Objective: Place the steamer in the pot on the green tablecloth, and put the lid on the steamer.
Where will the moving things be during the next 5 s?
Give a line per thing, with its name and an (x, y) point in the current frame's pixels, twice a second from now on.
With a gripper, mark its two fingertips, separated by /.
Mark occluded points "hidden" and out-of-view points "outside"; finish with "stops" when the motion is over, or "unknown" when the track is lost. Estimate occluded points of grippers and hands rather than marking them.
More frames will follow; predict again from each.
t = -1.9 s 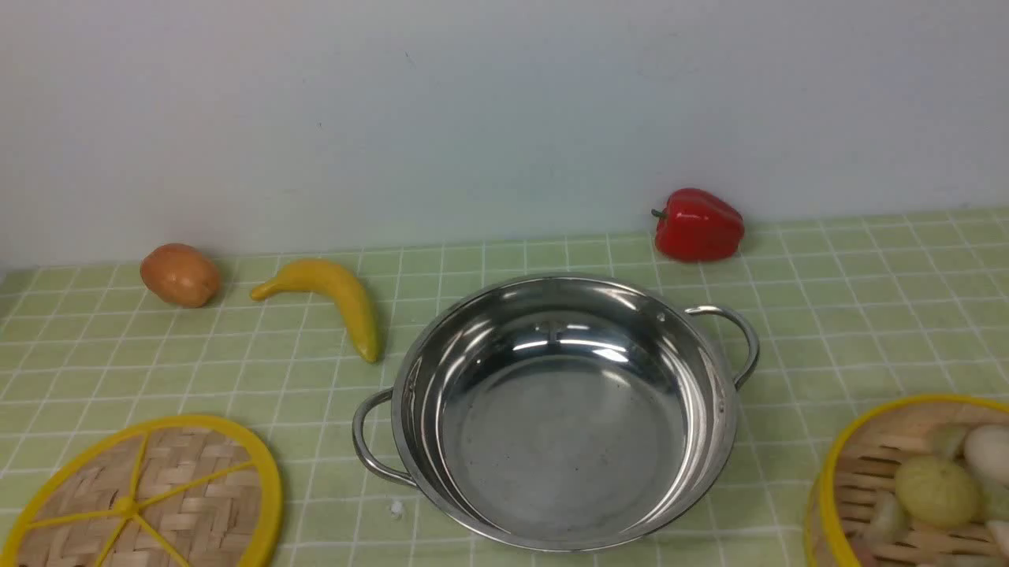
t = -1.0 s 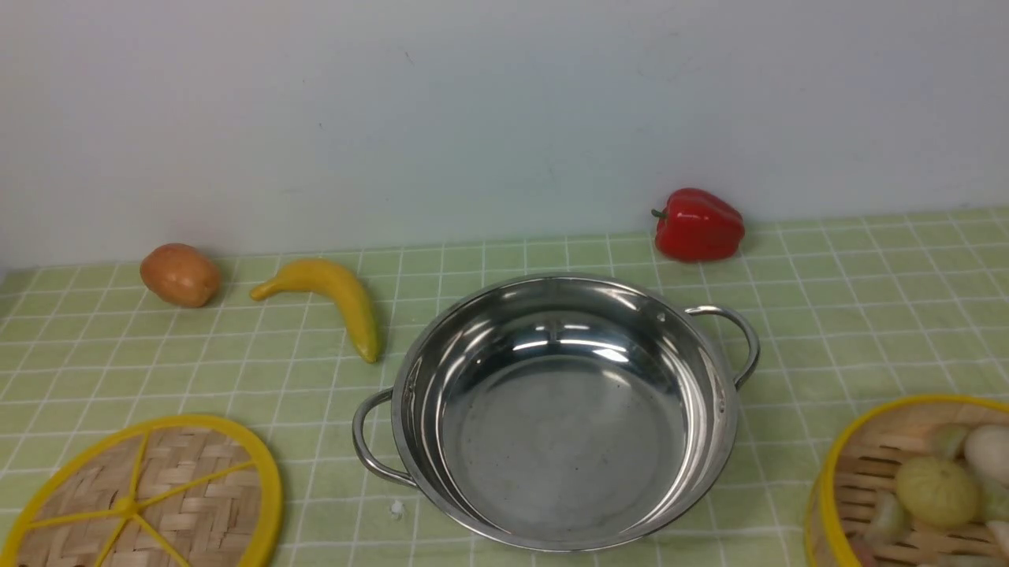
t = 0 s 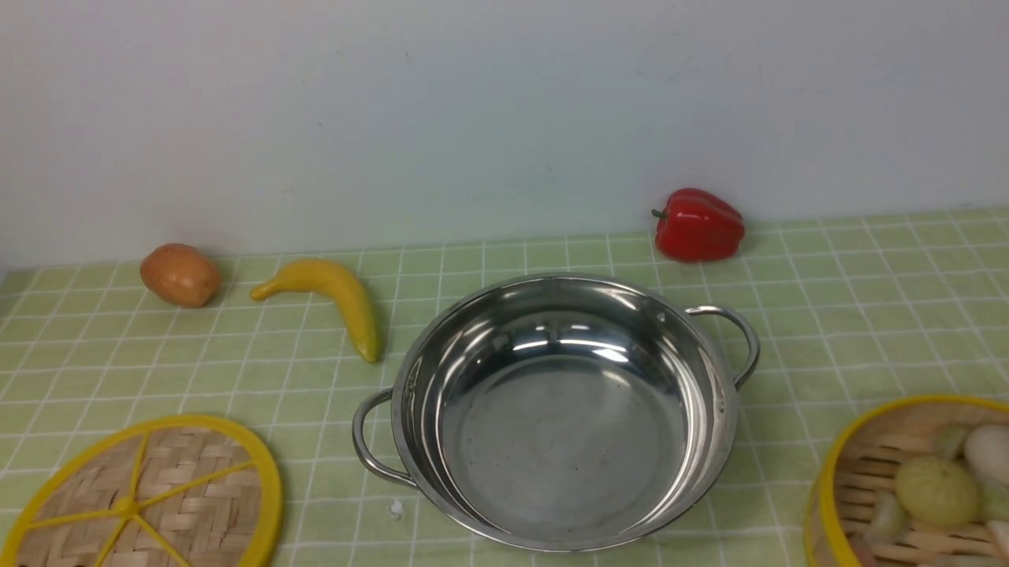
bamboo steamer with dumplings: (941, 507) (941, 507) (941, 507) (943, 506) (945, 505) (926, 437) (877, 271) (591, 287) (577, 398) stops
robot's right gripper: outside outside outside outside outside outside (852, 387)/(857, 378) (596, 402)/(597, 392) (576, 493)/(576, 484) (568, 499)/(570, 487) (569, 509)/(583, 444)

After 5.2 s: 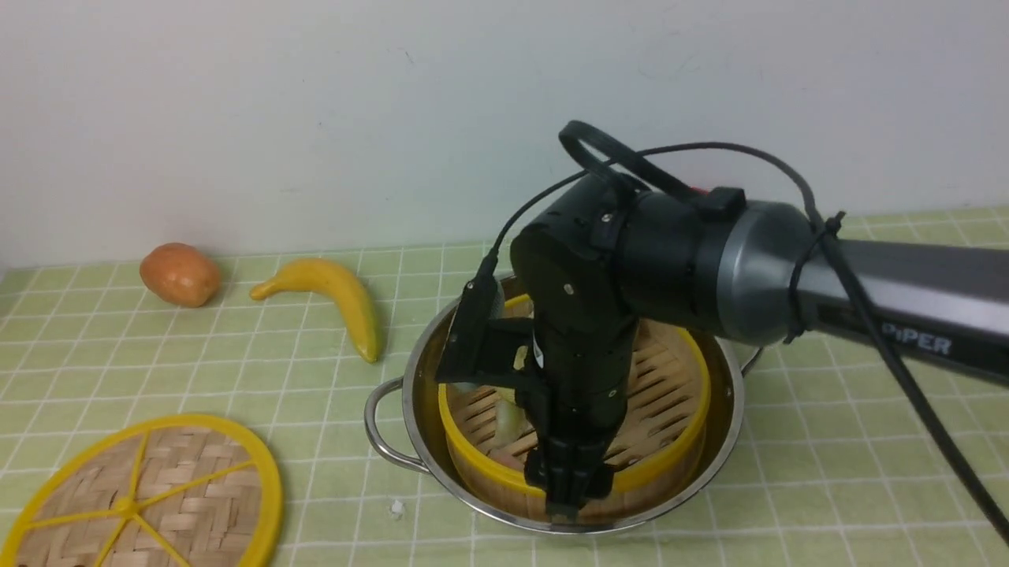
robot's left gripper: outside outside outside outside outside outside outside outside (55, 565)/(93, 559) outside outside/(15, 512)
robot's right gripper: (564, 496)/(582, 429) (533, 360)/(560, 320) (499, 61)/(500, 61) (807, 298)/(814, 293) outside outside outside stops

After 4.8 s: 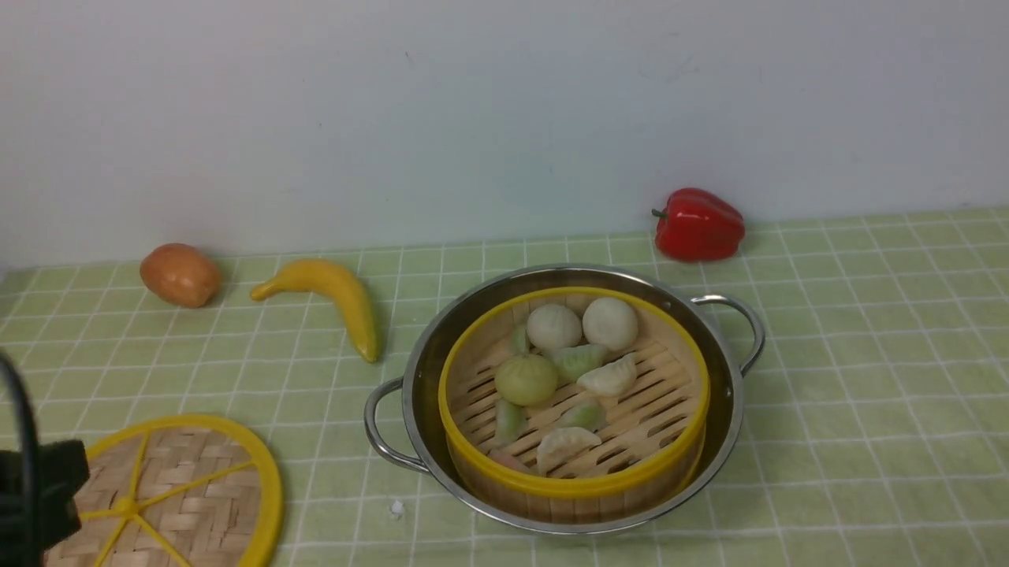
yellow-rimmed woven lid: (137, 513) (137, 513) (137, 514) (137, 516) (137, 501) (164, 409) (303, 276) (492, 277) (561, 350) (570, 349) (558, 290)
robot's left gripper: (21, 461)/(74, 455) (13, 474)/(63, 473) (99, 494)/(138, 498) (116, 512)/(153, 514) (116, 519)/(131, 520) (106, 408)/(121, 412) (234, 213)/(244, 222) (463, 252)/(467, 265) (536, 316)/(538, 329) (546, 309)/(547, 323) (532, 252)/(535, 266)

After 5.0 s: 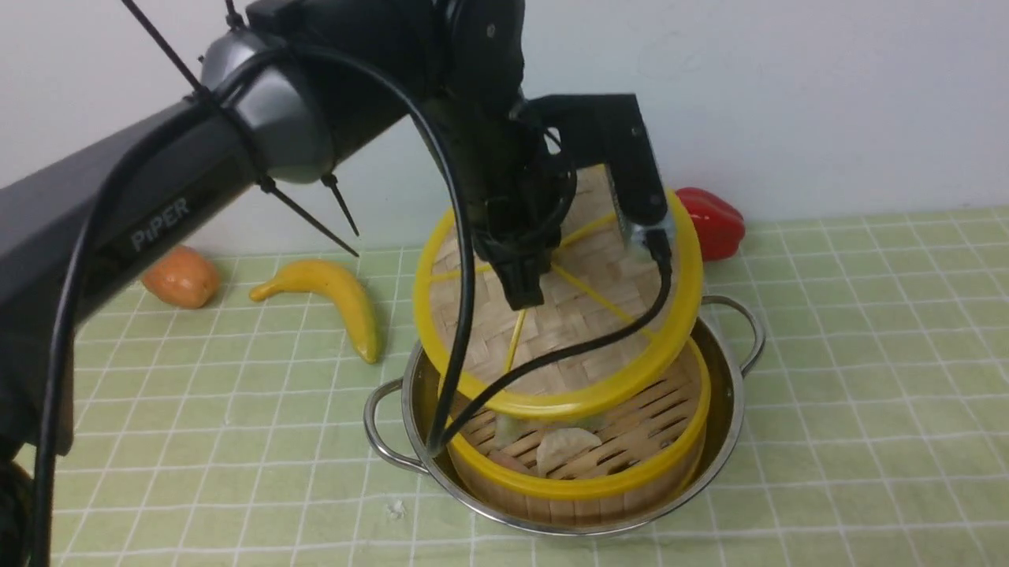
yellow-rimmed woven lid: (558, 290) (571, 309) (544, 346) (560, 365) (569, 364) (572, 381) stops
robot's left gripper: (532, 252)/(535, 266) (545, 276)/(548, 289) (516, 308)/(520, 322) (533, 329)/(537, 342) (551, 322)/(554, 335) (565, 330)/(568, 343) (565, 326)/(567, 339) (544, 314)/(561, 378) (491, 40)/(542, 97) outside (115, 201)/(129, 203)

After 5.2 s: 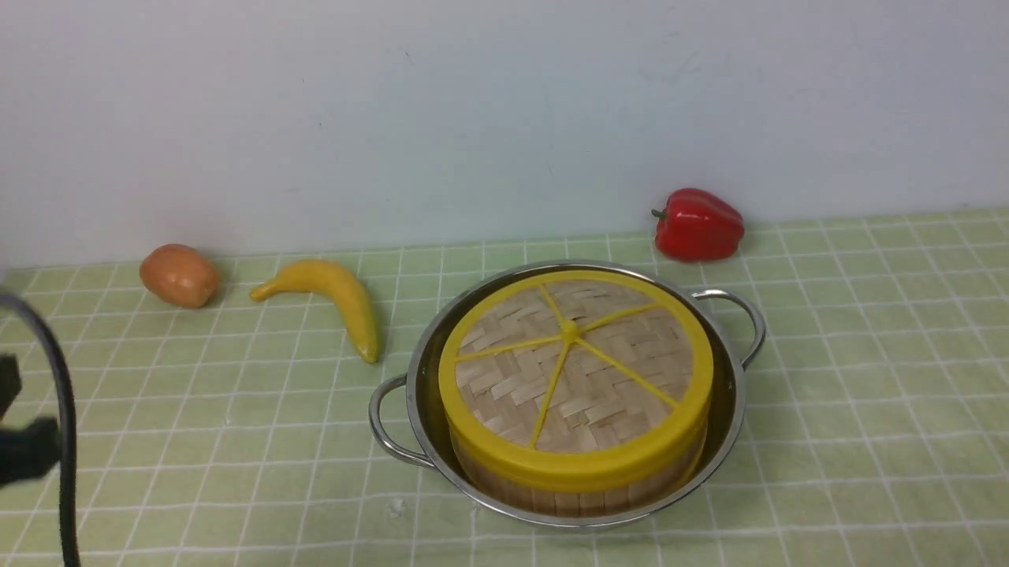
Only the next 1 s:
robot's left gripper: outside/(11, 360) outside/(4, 547) outside

